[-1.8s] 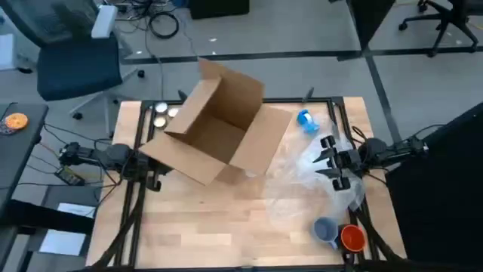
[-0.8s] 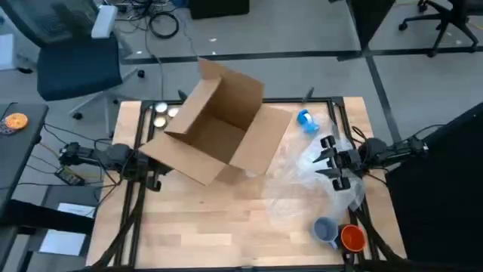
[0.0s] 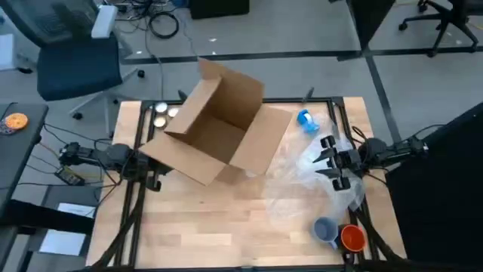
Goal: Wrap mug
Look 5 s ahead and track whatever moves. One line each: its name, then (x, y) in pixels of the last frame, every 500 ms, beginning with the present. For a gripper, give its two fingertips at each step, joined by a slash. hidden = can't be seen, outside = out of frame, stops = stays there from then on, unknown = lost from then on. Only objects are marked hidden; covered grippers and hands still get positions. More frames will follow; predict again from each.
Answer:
left gripper: (181, 156)/(180, 172) (181, 156)/(180, 172) (181, 156)/(180, 172) (181, 156)/(180, 172) (181, 156)/(180, 172) (175, 154)/(172, 168) (161, 155)/(154, 169) (144, 161)/(133, 175) (152, 166)/(140, 181) (176, 164)/(175, 184) (199, 188)/(195, 203)

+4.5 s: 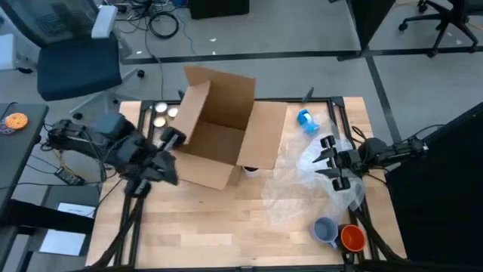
cardboard box: (219, 129) (219, 129) (219, 129) (219, 128) (217, 122) (210, 110) (208, 97) (237, 88) (240, 85) (239, 73) (242, 63)
left gripper: (176, 164)/(175, 184) (198, 188)/(195, 203) (208, 192)/(204, 206) (202, 174)/(201, 188) (205, 163)/(203, 174) (207, 149)/(206, 153) (214, 130)/(213, 133) (230, 107)/(230, 110) (229, 80)/(229, 83) (232, 80)/(232, 83) (238, 94)/(238, 97)

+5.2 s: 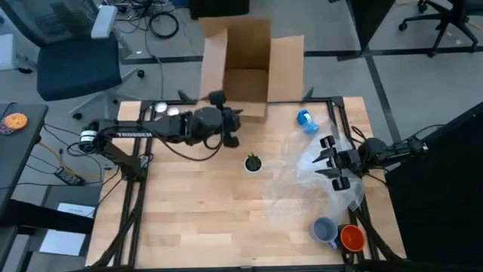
cardboard box: (249, 70) (250, 79) (251, 85) (252, 89) (252, 93) (251, 98) stops
left gripper: (243, 110)/(243, 112) (247, 120)/(247, 125) (248, 123)/(249, 129) (247, 120)/(250, 127) (246, 117)/(251, 125) (205, 140)/(203, 151) (175, 161)/(168, 175) (186, 178)/(180, 189) (198, 195)/(193, 203) (202, 198)/(197, 207) (204, 199)/(200, 208)
right gripper: (312, 162)/(315, 172) (312, 162)/(315, 172) (312, 162)/(315, 172) (312, 162)/(315, 172) (312, 162)/(315, 172) (312, 162)/(315, 172) (312, 162)/(315, 172) (312, 162)/(315, 172) (312, 162)/(315, 172) (320, 161)/(323, 170) (330, 158)/(334, 169)

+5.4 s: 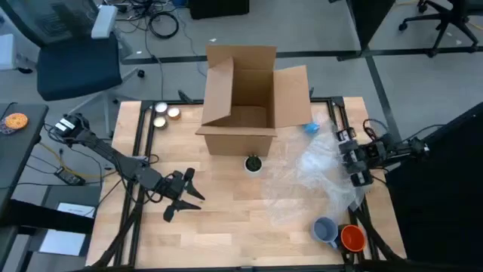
clear bubble wrap: (312, 175) (312, 175) (312, 175) (312, 175) (312, 175) (311, 176) (307, 177) (305, 178) (299, 181) (291, 185) (280, 191)
right gripper: (338, 156)/(342, 168) (309, 156)/(311, 164) (283, 156)/(283, 161) (285, 185)/(288, 188) (280, 196)/(285, 202) (265, 198)/(270, 207) (256, 199)/(259, 207) (259, 197)/(261, 205) (256, 196)/(258, 203) (257, 196)/(260, 202) (253, 199)/(255, 204)

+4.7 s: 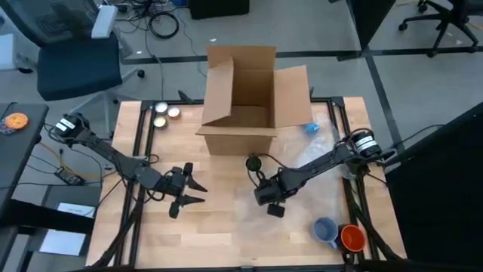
clear bubble wrap: (291, 185) (272, 196) (272, 196) (267, 198) (261, 200) (253, 199) stops
left gripper: (208, 191)/(205, 201) (208, 191)/(205, 201) (208, 191)/(205, 201) (207, 192)/(205, 201) (207, 192)/(205, 201) (207, 193)/(205, 202) (208, 196)/(206, 204) (218, 197)/(217, 202) (222, 195)/(222, 199) (228, 182)/(228, 186) (233, 174)/(233, 178)
right gripper: (267, 195)/(270, 202) (244, 202)/(245, 206) (262, 190)/(264, 200) (257, 193)/(259, 201) (253, 197)/(255, 202) (241, 197)/(242, 201) (249, 191)/(250, 200) (270, 194)/(275, 202) (295, 208)/(302, 215) (310, 222)/(317, 229) (312, 228)/(320, 235)

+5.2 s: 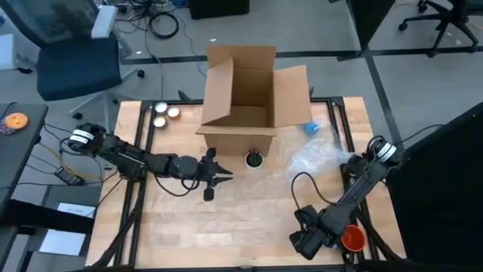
blue mug: (325, 230) (322, 228) (281, 211) (249, 198) (254, 197) (259, 196) hidden hidden (251, 207) (252, 209) (254, 211)
left gripper: (233, 174)/(233, 178) (232, 175)/(232, 180) (216, 178)/(215, 183) (203, 181)/(202, 186) (207, 183)/(206, 188) (211, 185)/(210, 190) (214, 185)/(213, 189) (216, 183)/(215, 187) (219, 182)/(219, 186) (222, 185)/(221, 189) (223, 187)/(223, 191)
right gripper: (312, 228)/(319, 235) (312, 229)/(316, 232) (278, 214)/(281, 218) (251, 202)/(253, 206) (256, 201)/(258, 205) (261, 200)/(263, 204) (271, 201)/(273, 205) (284, 204)/(287, 207) (269, 207)/(271, 210) (257, 209)/(259, 213) (257, 211)/(260, 214)

